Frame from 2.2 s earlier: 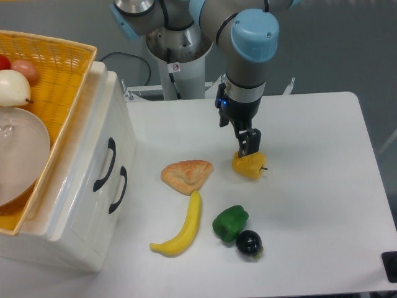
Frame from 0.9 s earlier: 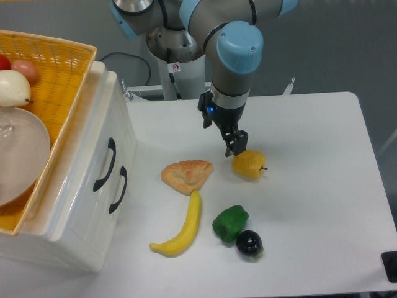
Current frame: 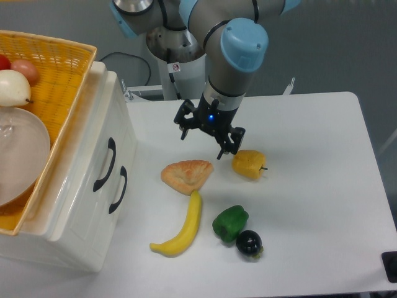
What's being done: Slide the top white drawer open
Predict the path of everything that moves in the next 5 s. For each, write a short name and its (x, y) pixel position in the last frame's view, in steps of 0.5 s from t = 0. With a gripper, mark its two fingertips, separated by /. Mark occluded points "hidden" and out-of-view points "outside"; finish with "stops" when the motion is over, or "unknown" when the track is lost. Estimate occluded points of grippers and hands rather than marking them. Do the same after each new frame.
gripper: (218, 156)/(185, 138) (196, 161)/(162, 148) (193, 165)/(157, 154) (176, 168)/(139, 159) (168, 168)/(131, 159) (159, 169)/(122, 159) (153, 169)/(117, 158) (150, 170)/(113, 158) (147, 171)/(111, 158) stops

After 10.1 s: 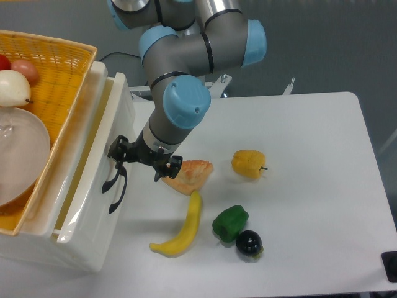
top white drawer with black handle: (62, 160) (66, 161) (69, 161) (71, 162) (72, 162) (74, 162) (79, 163) (86, 164) (93, 166) (98, 167) (103, 168)
gripper: (156, 178)/(120, 166) (157, 179)/(121, 167) (161, 180)/(125, 169) (163, 181)/(127, 170) (164, 181)/(128, 169) (164, 181)/(128, 169) (170, 181)/(135, 169) (177, 183)/(141, 172) (184, 186)/(149, 174) (191, 187)/(155, 177) (194, 188)/(158, 177)

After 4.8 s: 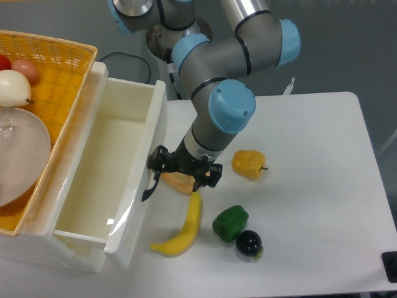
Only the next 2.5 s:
top white drawer with black handle: (101, 168) (106, 168) (110, 169) stops
gripper: (193, 187)/(157, 177) (198, 188)/(162, 178) (203, 188)/(167, 178) (205, 188)/(169, 178) (209, 189)/(172, 179) (222, 192)/(184, 181)

